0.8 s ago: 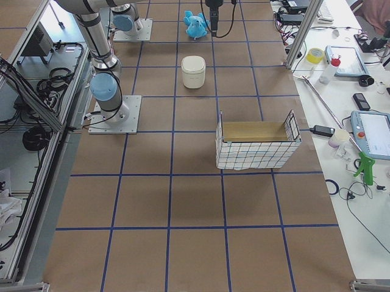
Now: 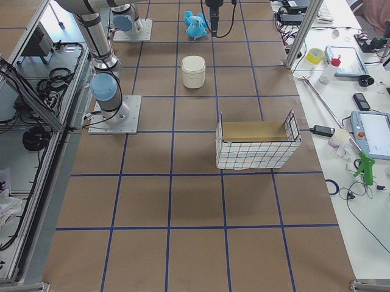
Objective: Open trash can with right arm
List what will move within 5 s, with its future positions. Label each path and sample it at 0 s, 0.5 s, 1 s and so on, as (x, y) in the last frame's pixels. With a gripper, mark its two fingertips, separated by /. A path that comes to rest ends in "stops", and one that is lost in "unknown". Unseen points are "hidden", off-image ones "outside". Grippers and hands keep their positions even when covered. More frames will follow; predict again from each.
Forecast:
black robot gripper: (214, 36)/(214, 35) (214, 36)/(214, 35) (210, 41)/(210, 40) (206, 46)/(206, 45) (202, 51)/(202, 50) (199, 56)/(199, 55) (197, 62)/(197, 61) (196, 67)/(196, 66) (203, 54)/(203, 53) (210, 42)/(210, 40) (212, 39)/(212, 38)

